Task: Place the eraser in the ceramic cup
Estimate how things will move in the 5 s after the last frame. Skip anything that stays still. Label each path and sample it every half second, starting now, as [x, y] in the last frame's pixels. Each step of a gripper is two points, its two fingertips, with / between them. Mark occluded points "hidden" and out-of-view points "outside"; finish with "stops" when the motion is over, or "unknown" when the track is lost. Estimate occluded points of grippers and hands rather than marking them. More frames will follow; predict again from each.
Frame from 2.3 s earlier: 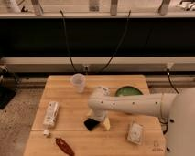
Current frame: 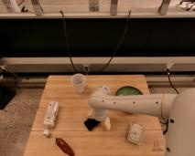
black eraser: [92, 124] [92, 124] [92, 124] [95, 124] [95, 124] [95, 124] [95, 124] [94, 124] [93, 117] [90, 104] [86, 90]
robot's right gripper: [107, 130]/[89, 121] [107, 130]/[89, 121] [107, 130]/[89, 121] [106, 126]/[87, 116] [105, 125]/[86, 116] [105, 126]/[87, 118] [101, 126]/[92, 121] [97, 123]/[96, 122] [95, 115]/[94, 114] [92, 100]/[91, 100] [88, 88]/[87, 88]

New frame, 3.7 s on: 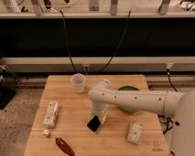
black eraser: [94, 123] [92, 112] [89, 98] [84, 86] [81, 79] [79, 75] [79, 76] [78, 77] [78, 77] [79, 79] [78, 84]
robot's right gripper: [97, 121]/[95, 121] [94, 109]/[93, 109] [91, 96]/[90, 96] [85, 84]/[84, 84] [82, 76]/[81, 76] [82, 75]/[81, 74] [82, 75]/[81, 75] [84, 76]/[77, 73] [89, 78]/[71, 71] [88, 79]/[71, 72] [90, 80]/[72, 73]

